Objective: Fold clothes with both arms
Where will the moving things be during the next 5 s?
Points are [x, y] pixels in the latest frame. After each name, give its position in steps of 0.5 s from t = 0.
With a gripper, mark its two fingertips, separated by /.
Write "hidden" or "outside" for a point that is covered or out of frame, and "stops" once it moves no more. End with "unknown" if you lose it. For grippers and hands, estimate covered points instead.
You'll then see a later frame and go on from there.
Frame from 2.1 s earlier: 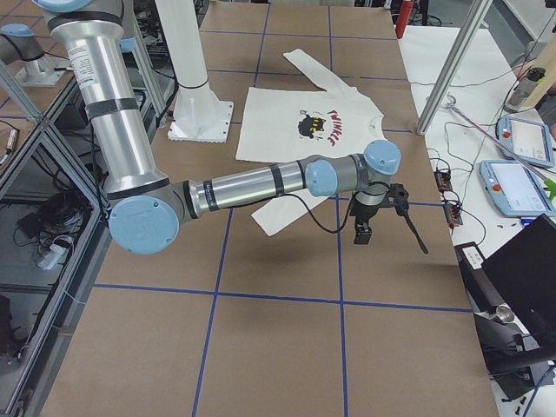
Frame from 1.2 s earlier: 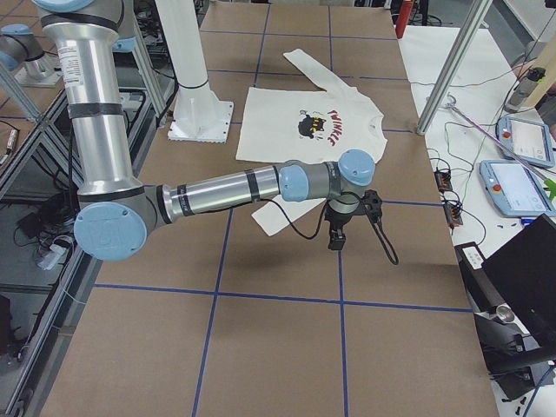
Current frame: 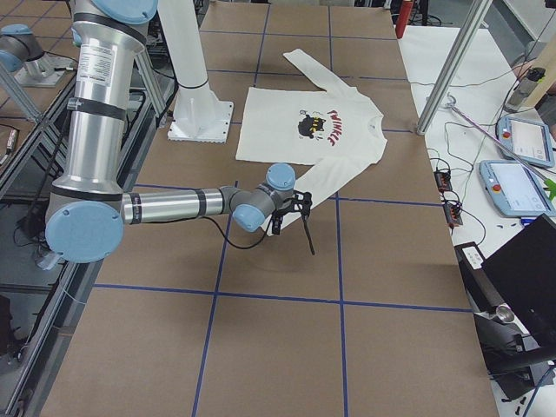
robot's left gripper: outside outside outside outside outside outside outside outside outside [315, 3]/[311, 8] [304, 35]/[303, 41]
robot's right gripper: [280, 210]/[277, 230] [276, 221]/[272, 239] [280, 222]/[276, 239] [277, 221]/[273, 238] [274, 225]/[270, 238] [270, 228]/[269, 228] [290, 179]/[290, 179] [320, 104]/[320, 104] [313, 69]/[312, 72] [313, 58]/[309, 72] [316, 76]/[310, 94]

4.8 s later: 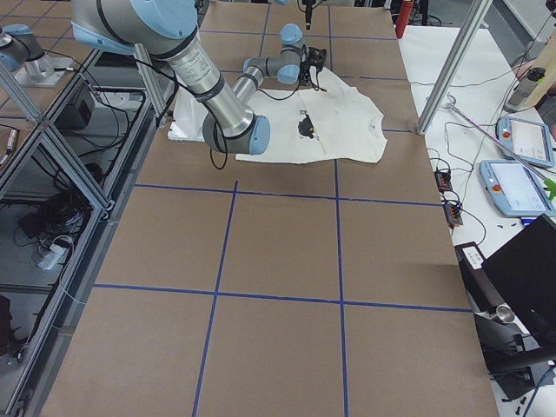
robot's left gripper: [309, 25]/[308, 30] [299, 43]/[298, 49] [299, 46]/[298, 52] [300, 48]/[299, 53] [300, 51]/[300, 52] [300, 52]/[300, 52] [313, 64]/[313, 64] [318, 114]/[318, 114] [308, 141]/[308, 141] [317, 101]/[321, 102] [319, 80]/[323, 81]
robot's right gripper: [315, 67]/[309, 84] [317, 86]/[310, 104] [316, 89]/[309, 108] [316, 90]/[308, 109] [314, 91]/[307, 110] [318, 90]/[310, 110] [322, 105]/[314, 126] [327, 127]/[320, 150] [327, 132]/[321, 155] [314, 128]/[307, 148] [266, 130]/[255, 146]

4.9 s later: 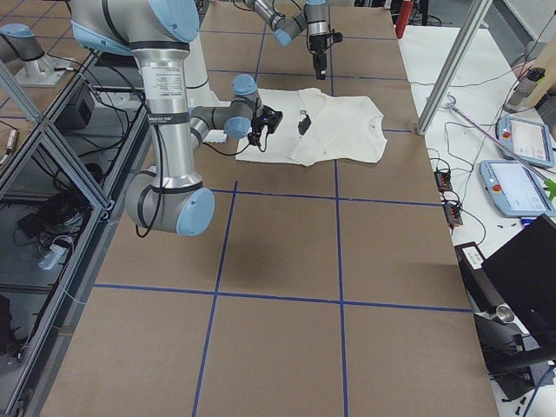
robot's left gripper: [319, 80]/[323, 81] [318, 79]/[322, 80] [317, 79]/[321, 80] [315, 80]/[319, 81] [279, 80]/[284, 85] [252, 82]/[258, 89] [245, 85]/[251, 92] [249, 86]/[254, 91] [252, 89]/[253, 89] [252, 84]/[252, 84] [248, 71]/[249, 71]
robot's right gripper: [271, 128]/[261, 145] [243, 143]/[232, 156] [242, 150]/[234, 160] [239, 157]/[239, 157] [239, 146]/[239, 147] [239, 144]/[239, 144] [239, 144]/[239, 144] [239, 144]/[239, 145] [239, 145]/[239, 145] [239, 142]/[238, 143] [230, 129]/[230, 130]

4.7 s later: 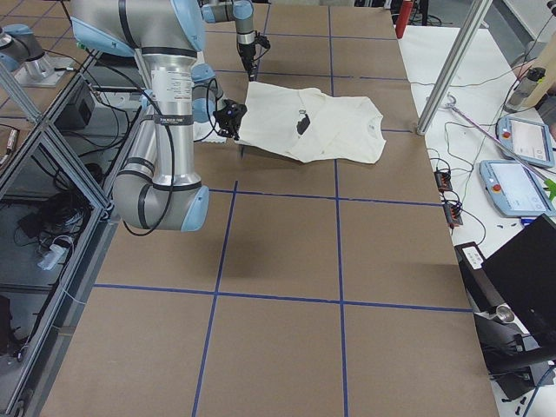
white long-sleeved shirt: [309, 123] [305, 123] [301, 122] [310, 126] [317, 128] [322, 128] [326, 128] [330, 129] stops
robot's left gripper: [252, 81]/[252, 81] [247, 65]/[247, 65] [257, 55]/[257, 55] [291, 64]/[291, 64] [319, 69]/[319, 69] [333, 76]/[333, 76] [339, 80]/[339, 80] [344, 82]/[344, 82] [345, 85]/[346, 85] [345, 85]/[347, 87] [349, 80]/[351, 82]
robot's right gripper: [238, 139]/[237, 139] [228, 122]/[227, 123] [242, 110]/[241, 110] [276, 116]/[276, 116] [310, 131]/[310, 131] [327, 135]/[327, 135] [349, 145]/[349, 146] [361, 151]/[361, 151] [361, 160]/[361, 160] [361, 162]/[360, 163] [351, 149]/[348, 157]

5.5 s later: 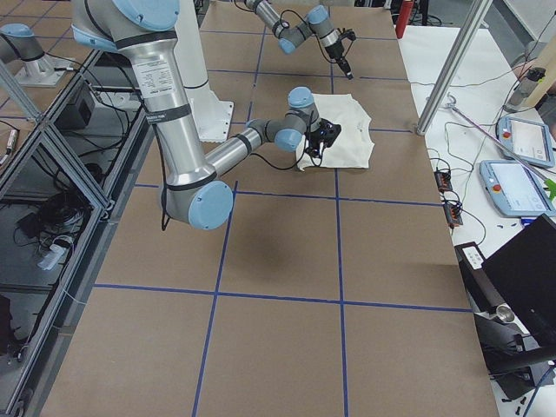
white long-sleeved shirt: [334, 131] [334, 131] [334, 131] [334, 131] [322, 134] [295, 141] [268, 148] stops
robot's left gripper: [349, 78]/[351, 79] [349, 77]/[351, 79] [349, 76]/[351, 78] [349, 75]/[352, 77] [349, 75]/[351, 77] [348, 75]/[350, 77] [339, 75]/[341, 76] [313, 79]/[316, 79] [283, 96]/[288, 99] [277, 102]/[282, 106] [279, 105]/[284, 109]
robot's right gripper: [327, 148]/[320, 157] [314, 153]/[306, 165] [309, 157]/[300, 169] [304, 161]/[298, 169] [299, 163]/[298, 164] [265, 146]/[264, 147] [217, 126]/[215, 128] [240, 118]/[228, 134] [266, 116]/[253, 134] [268, 119]/[256, 137] [269, 121]/[256, 139]

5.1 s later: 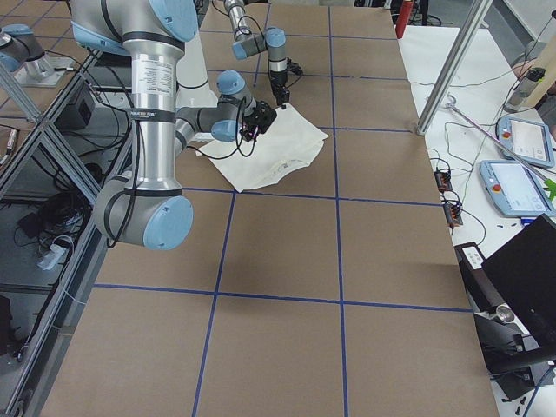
white long-sleeved shirt: [267, 149] [275, 144] [286, 138] [304, 132] [314, 128] stops
robot's left gripper: [280, 106]/[284, 109] [284, 108]/[285, 108] [317, 93]/[317, 93] [355, 96]/[355, 96] [352, 85]/[358, 87] [345, 81]/[350, 82] [342, 78]/[347, 79] [342, 78]/[347, 79] [342, 79]/[347, 79] [342, 79]/[347, 80] [335, 79]/[340, 79]
robot's right gripper: [269, 122]/[256, 140] [269, 123]/[256, 141] [268, 123]/[256, 141] [269, 121]/[256, 139] [267, 121]/[256, 138] [268, 121]/[259, 134] [273, 130]/[265, 140] [271, 135]/[263, 145] [269, 137]/[263, 145] [265, 140]/[265, 141] [264, 136]/[264, 137]

